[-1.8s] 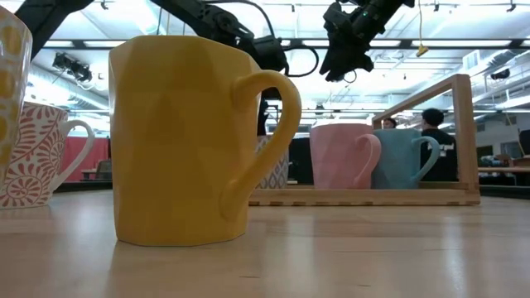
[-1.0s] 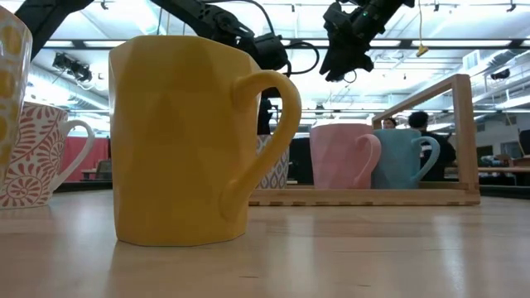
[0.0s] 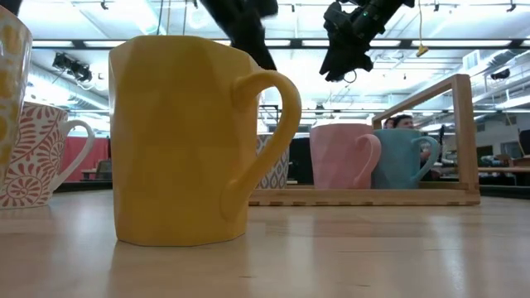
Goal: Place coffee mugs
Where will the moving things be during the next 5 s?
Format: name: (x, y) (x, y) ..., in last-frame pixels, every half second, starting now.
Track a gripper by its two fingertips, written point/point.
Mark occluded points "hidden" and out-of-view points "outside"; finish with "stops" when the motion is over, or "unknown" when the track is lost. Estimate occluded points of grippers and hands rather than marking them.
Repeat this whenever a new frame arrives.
red and white patterned mug: (31, 155) (31, 155) (31, 155) (31, 155) (31, 155) (31, 155) (31, 155) (29, 154) (35, 131) (58, 65) (78, 0)
robot's left gripper: (276, 71)/(277, 70) (245, 30)/(245, 22) (183, 21)/(178, 6) (136, 32)/(129, 20) (75, 86)/(60, 82) (49, 126)/(31, 126) (43, 147)/(26, 149) (39, 148)/(34, 148) (48, 135)/(44, 135) (67, 70)/(63, 67) outside

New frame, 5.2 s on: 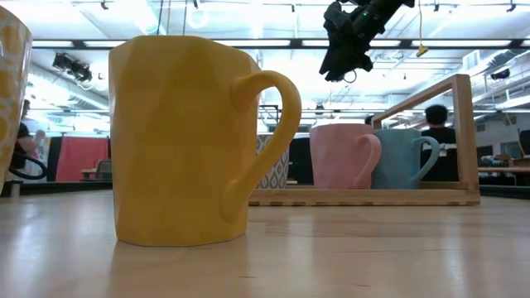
red and white patterned mug: hidden (242, 0) (267, 17) (279, 70) (277, 90) (270, 115) (268, 147) (275, 154) (285, 154) (289, 154) (291, 155)
pink mug: (344, 158) (344, 158) (344, 158) (344, 158) (344, 158) (344, 158) (344, 158) (345, 158) (351, 159) stops
robot's left gripper: outside outside (274, 20)/(272, 18) (290, 66)/(288, 66) (292, 88)/(289, 89) (288, 100)/(284, 101) (291, 141)/(287, 142) (302, 144)/(298, 145) (311, 144)/(306, 145) (315, 143)/(308, 145) (320, 141)/(303, 147)
robot's right gripper: (320, 73)/(325, 80) (320, 73)/(325, 80) (323, 72)/(328, 79) (335, 75)/(340, 81) stops

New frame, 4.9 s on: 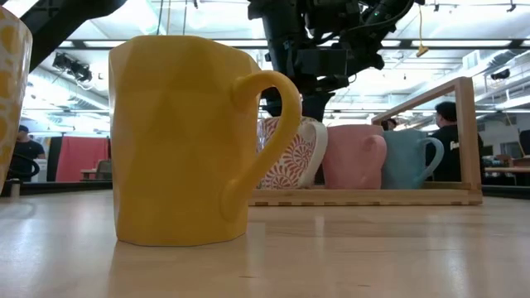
robot's left gripper: (319, 141)/(303, 147) (319, 138)/(302, 145) (316, 125)/(301, 132) (314, 92)/(301, 98) (299, 55)/(288, 57) (286, 38)/(278, 27) (270, 8)/outside (258, 38)/(244, 14) (256, 43)/(241, 18) (254, 63)/(236, 37) (255, 118)/(233, 89)

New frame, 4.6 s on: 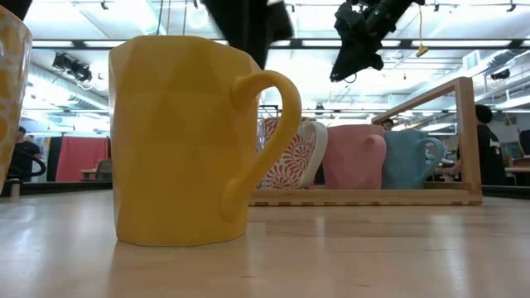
yellow faceted mug: (195, 140) (204, 132) (214, 125) (218, 116) (243, 55) (272, 21) (277, 29) (273, 36) (270, 42) stops
robot's left gripper: (259, 76)/(240, 51) (262, 118)/(241, 88) (254, 110)/(248, 102) (252, 105)/(249, 102) (258, 54)/(257, 51) (273, 14)/(272, 11) (271, 24)/(271, 22) (267, 35)/(267, 33) stops
robot's right gripper: (333, 73)/(337, 79) (332, 73)/(337, 79) (332, 72)/(337, 79) (332, 72)/(337, 79) (331, 72)/(335, 78) (330, 99)/(331, 102) (340, 116)/(335, 117) (342, 134)/(334, 135) (350, 157)/(342, 157) (352, 155)/(350, 155) (361, 156)/(360, 156)

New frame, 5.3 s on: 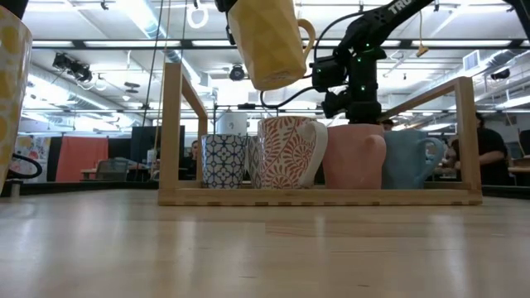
yellow faceted mug: (269, 42) (269, 42) (269, 42) (273, 42) (288, 43) (307, 47) (302, 58) (302, 70) (307, 99) (308, 119) (312, 139)
robot's left gripper: (265, 37)/(265, 34) (265, 37)/(265, 35) (265, 37)/(265, 35) (266, 37)/(266, 34) (280, 36)/(280, 34) (291, 41)/(292, 39) (285, 49)/(286, 48) (283, 57)/(284, 55) (291, 89)/(292, 88) (292, 105)/(293, 104) (298, 125)/(300, 124)
robot's right gripper: (362, 156)/(362, 157) (362, 157)/(362, 157) (359, 156)/(359, 156) (357, 124)/(357, 125) (365, 82)/(365, 83) (367, 75)/(367, 77) (364, 74)/(365, 76) (359, 71)/(360, 73) stops

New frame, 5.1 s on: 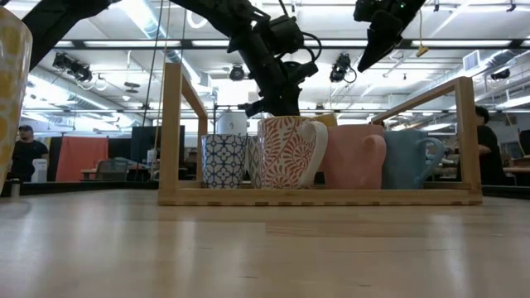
yellow faceted mug: (313, 142) (313, 143) (311, 160) (312, 162) (314, 162) (317, 162) stops
robot's left gripper: (300, 126)/(302, 125) (301, 129)/(302, 129) (302, 139)/(303, 138) (302, 142)/(303, 141) (302, 141)/(304, 140) (305, 138)/(313, 134) (306, 137)/(316, 132) (306, 139)/(316, 133) (302, 140)/(310, 136) (308, 96)/(314, 90) (291, 42)/(295, 32)

